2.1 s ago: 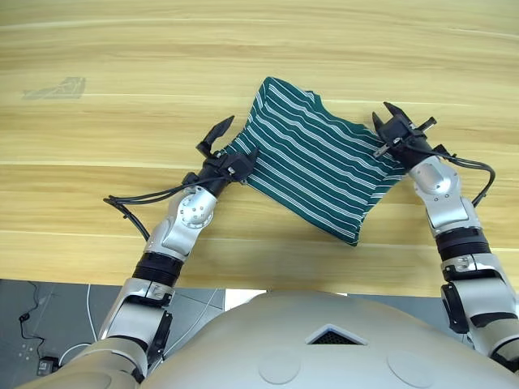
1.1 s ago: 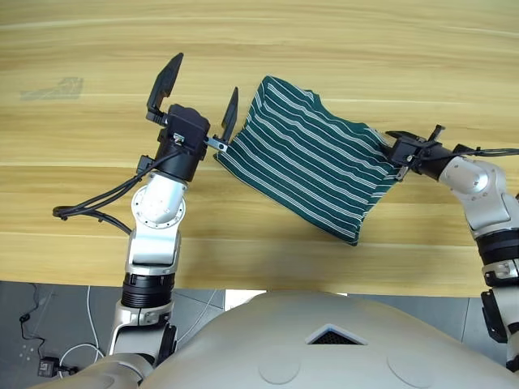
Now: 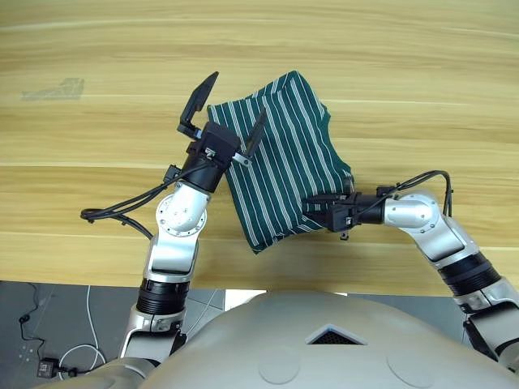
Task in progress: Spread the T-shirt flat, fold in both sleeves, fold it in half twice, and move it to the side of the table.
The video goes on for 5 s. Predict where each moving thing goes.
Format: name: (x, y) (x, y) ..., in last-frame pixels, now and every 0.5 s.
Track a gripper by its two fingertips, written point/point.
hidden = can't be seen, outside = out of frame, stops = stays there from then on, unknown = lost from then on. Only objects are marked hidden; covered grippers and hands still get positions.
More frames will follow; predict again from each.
green striped T-shirt: (281, 160) (272, 167) (271, 169) (271, 169) (273, 168) (273, 168) (273, 170) (266, 173) (264, 182) (268, 192) (268, 192)
left gripper: (218, 71)/(265, 108) (223, 77)/(268, 112) (163, 75)/(215, 117) (198, 173)/(209, 203) (236, 198)/(234, 225) (241, 207)/(241, 234) (242, 227)/(242, 241) (239, 242)/(240, 248) (239, 234)/(241, 242) (237, 237)/(238, 244) (227, 228)/(228, 234)
right gripper: (302, 213)/(302, 199) (285, 219)/(287, 205) (331, 147)/(342, 124) (345, 197)/(345, 180) (334, 222)/(332, 208) (327, 225)/(322, 213) (322, 222)/(318, 214) (318, 217)/(316, 213) (325, 208)/(324, 202) (332, 201)/(332, 192) (326, 183)/(325, 175)

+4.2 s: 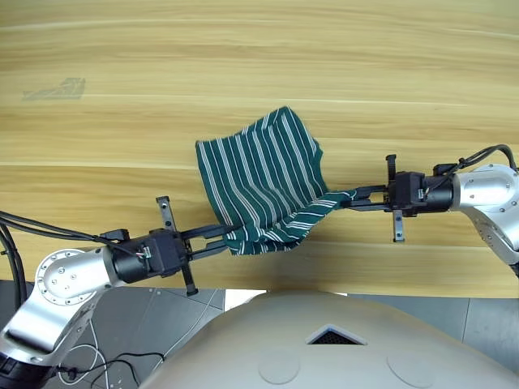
green striped T-shirt: (266, 186) (269, 195) (267, 187) (265, 172) (266, 158) stops
left gripper: (241, 227)/(242, 237) (235, 243)/(236, 249) (221, 210)/(223, 216) (202, 168)/(208, 176) (180, 143)/(205, 160) (154, 116)/(200, 137) (129, 90)/(183, 107) (137, 93)/(189, 110) (172, 105)/(218, 126) (184, 117)/(224, 136) (206, 127)/(229, 139)
right gripper: (331, 203)/(330, 195) (334, 199)/(333, 191) (318, 169)/(317, 160) (300, 135)/(301, 123) (297, 118)/(305, 93) (279, 128)/(291, 87) (247, 138)/(253, 95) (243, 121)/(252, 81) (261, 76)/(279, 31) (329, 0)/(382, 0) (349, 0)/(411, 0)

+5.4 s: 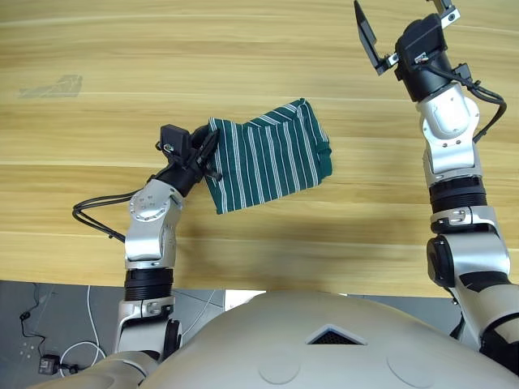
green striped T-shirt: (266, 157) (263, 154) (254, 156) (232, 154) (228, 154) (227, 154) (227, 154) (262, 133) (396, 123) (517, 155) (517, 160)
left gripper: (212, 124)/(219, 129) (204, 115)/(210, 118) (189, 124)/(194, 126) (164, 129)/(169, 130) (154, 134)/(163, 134) (116, 139)/(136, 134) (45, 130)/(73, 116) (35, 123)/(67, 107) (72, 118)/(103, 105) (122, 105)/(154, 99) (180, 83)/(215, 89)
right gripper: (355, 0)/(416, 0) (349, 9)/(404, 0) (347, 21)/(398, 0) (341, 36)/(387, 4) (332, 52)/(372, 10) (304, 73)/(333, 31) (232, 123)/(238, 81) (262, 113)/(263, 91) (323, 83)/(333, 66) outside (385, 53)/(431, 50)

